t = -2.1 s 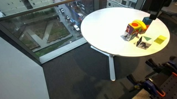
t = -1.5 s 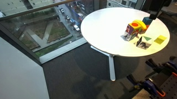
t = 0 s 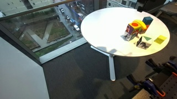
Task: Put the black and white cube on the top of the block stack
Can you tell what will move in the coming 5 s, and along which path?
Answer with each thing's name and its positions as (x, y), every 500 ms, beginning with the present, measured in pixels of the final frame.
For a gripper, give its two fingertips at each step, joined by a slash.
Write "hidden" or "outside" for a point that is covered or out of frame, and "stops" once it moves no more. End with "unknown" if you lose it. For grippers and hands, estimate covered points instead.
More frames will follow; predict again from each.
gripper: (153, 2)/(141, 11) (148, 2)/(136, 7) (151, 3)/(137, 7) (151, 7)/(138, 11) (155, 12)/(143, 16) (157, 18)/(145, 21) (157, 18)/(145, 21) (157, 19)/(146, 22) (161, 21)/(151, 25) (160, 25)/(152, 29) (155, 30)/(148, 34)

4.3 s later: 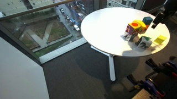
black and white cube: (144, 43) (144, 43) (144, 43) (144, 43) (144, 43) (144, 43) (144, 43) (144, 43) (145, 42) (148, 38) (152, 34)
gripper: (162, 24)/(153, 28) (156, 28)/(149, 32) (153, 32)/(147, 37) (151, 32)/(146, 37) (151, 35)/(147, 40) (150, 35)/(147, 41) (149, 36)/(146, 42) (149, 38)/(147, 44) (148, 40)/(147, 43) (153, 39)/(153, 41) (158, 34)/(157, 35)

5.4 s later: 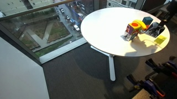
black and white cube: (155, 30) (153, 23) (149, 21) (145, 19) (141, 18) (139, 18) (138, 20) stops
gripper: (159, 29)/(158, 30) (157, 22)/(156, 23) (153, 18)/(152, 19) (149, 18)/(147, 19) (144, 16)/(143, 17) (142, 16)/(141, 17) (142, 18)/(140, 18) (141, 18)/(140, 19) (141, 19)/(140, 19) (143, 18)/(138, 20) (146, 16)/(137, 19)

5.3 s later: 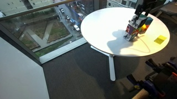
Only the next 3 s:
gripper: (146, 16)/(137, 19) (146, 15)/(137, 18) (150, 8)/(140, 11) (155, 3)/(145, 6) (160, 4)/(149, 7) (172, 6)/(161, 10) outside/(169, 8)

